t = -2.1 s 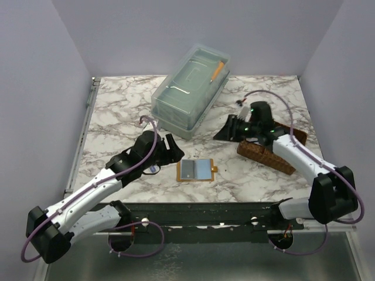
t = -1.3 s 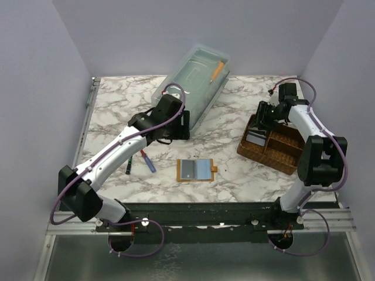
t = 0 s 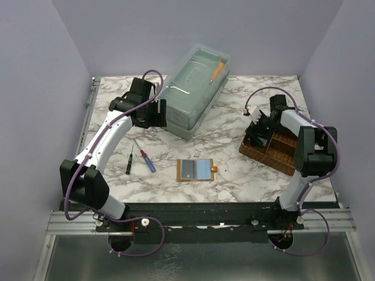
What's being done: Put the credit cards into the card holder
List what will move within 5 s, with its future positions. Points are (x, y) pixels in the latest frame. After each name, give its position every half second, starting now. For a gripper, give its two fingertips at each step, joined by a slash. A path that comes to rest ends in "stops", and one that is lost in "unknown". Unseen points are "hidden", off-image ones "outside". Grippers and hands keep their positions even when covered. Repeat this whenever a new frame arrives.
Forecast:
silver card with black stripe: (258, 139) (258, 138) (259, 139) (258, 140) (255, 140) (252, 139) (255, 139) (255, 137) (254, 133) (243, 127) (213, 120)
robot's left gripper: (150, 125)/(166, 125) (149, 125)/(164, 125) (150, 124)/(165, 123) (155, 124)/(169, 123) (184, 134)/(196, 135) (210, 138)/(221, 138) (240, 136)/(251, 135) (246, 134)/(256, 134) (256, 134)/(256, 134) (241, 135)/(241, 135) (211, 126)/(211, 126)
robot's right gripper: (251, 145)/(259, 133) (252, 138)/(257, 131) (252, 137)/(258, 131) (252, 137)/(259, 133) (247, 135)/(255, 134) (248, 134)/(255, 138) (252, 131)/(257, 137) (254, 127)/(259, 133) (256, 125)/(262, 131) (251, 119)/(258, 126) (222, 133)/(222, 135)

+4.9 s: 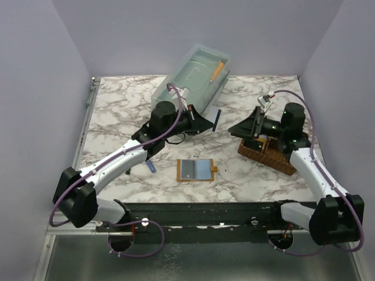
silver card with black stripe: (214, 119) (212, 122) (210, 129) (208, 150) (203, 167) (201, 171) (199, 170) (194, 169) (191, 172) (190, 172) (186, 171)
robot's left gripper: (214, 125)/(214, 125) (212, 127)/(212, 127) (209, 131)/(211, 130) (170, 160)/(184, 154) (170, 169)/(182, 167) (174, 168)/(183, 166) (176, 168)/(183, 166) (177, 168)/(183, 166) (176, 170)/(183, 168) (173, 175)/(179, 173) (177, 175)/(178, 175)
robot's right gripper: (230, 129)/(231, 133) (220, 125)/(220, 126) (215, 124)/(215, 124) (212, 148)/(212, 148) (204, 165)/(204, 165) (204, 169)/(204, 169) (201, 169)/(201, 169) (198, 165)/(198, 165) (195, 169)/(198, 171) (197, 172)/(201, 173) (189, 172)/(191, 172)

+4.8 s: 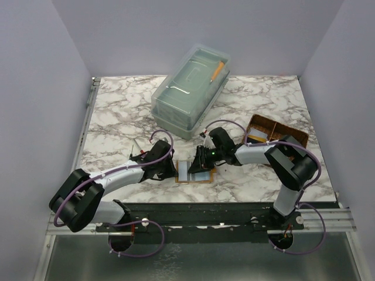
robot's left gripper: (176, 175)/(178, 175) (171, 175)/(178, 173) (166, 151)/(183, 149) (160, 128)/(178, 129) (154, 123)/(171, 123) (151, 122)/(168, 121) (152, 121)/(169, 120) (154, 122)/(170, 120) (155, 120)/(171, 118) (159, 118)/(174, 116) (201, 129)/(215, 132)
robot's right gripper: (188, 172)/(190, 172) (193, 167)/(203, 167) (239, 127)/(256, 128) (255, 137)/(269, 127) (250, 148)/(257, 135) (250, 147)/(256, 135) (251, 141)/(255, 134) (252, 144)/(256, 137) (252, 142)/(258, 136) (253, 134)/(260, 131) (256, 127)/(264, 128)

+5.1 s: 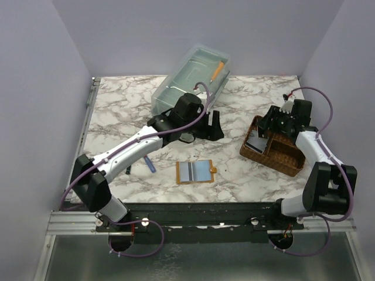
robot's left gripper: (209, 132)/(223, 135) (239, 130)/(248, 129) (249, 131)/(254, 130) (252, 131)/(255, 131) (250, 132)/(256, 131) (252, 132)/(257, 132) (252, 133)/(256, 133) (251, 134)/(256, 134) (252, 135)/(256, 135) (251, 136)/(256, 136) (248, 125)/(258, 123)

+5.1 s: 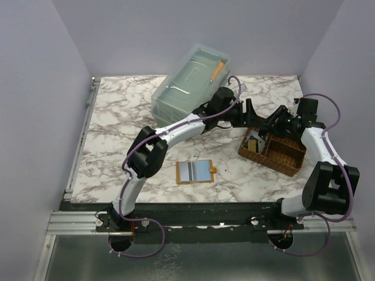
black credit card: (258, 143) (258, 142) (242, 142) (217, 140) (201, 141) (199, 143) (197, 151) (187, 163) (185, 171) (187, 171) (189, 172)
robot's left gripper: (251, 125)/(261, 123) (260, 133)/(261, 133) (248, 129)/(248, 129) (214, 146)/(214, 146) (201, 148)/(201, 148) (198, 148)/(201, 147) (192, 149)/(193, 148) (185, 159)/(185, 159) (183, 169)/(183, 169) (186, 169)/(186, 169) (187, 169)/(187, 169)
robot's right gripper: (261, 124)/(267, 130) (261, 123)/(266, 129) (258, 121)/(271, 130) (229, 140)/(237, 143) (205, 145)/(206, 146) (204, 143)/(204, 143) (201, 150)/(201, 150) (199, 156)/(200, 158) (206, 167)/(206, 167) stops

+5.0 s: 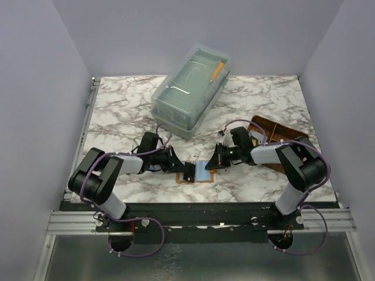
black credit card: (189, 172) (191, 171) (192, 171) (193, 170) (194, 170) (195, 170) (197, 170) (199, 171) (201, 172) stops
robot's left gripper: (187, 169)/(187, 169) (190, 169)/(190, 169) (190, 169)/(190, 169) (192, 167)/(192, 167) (191, 167)/(191, 167) (192, 167)/(192, 167) (196, 168)/(196, 168) (194, 169)/(197, 168) (198, 170)/(203, 170) (199, 172)/(204, 171) (188, 169)/(199, 168)

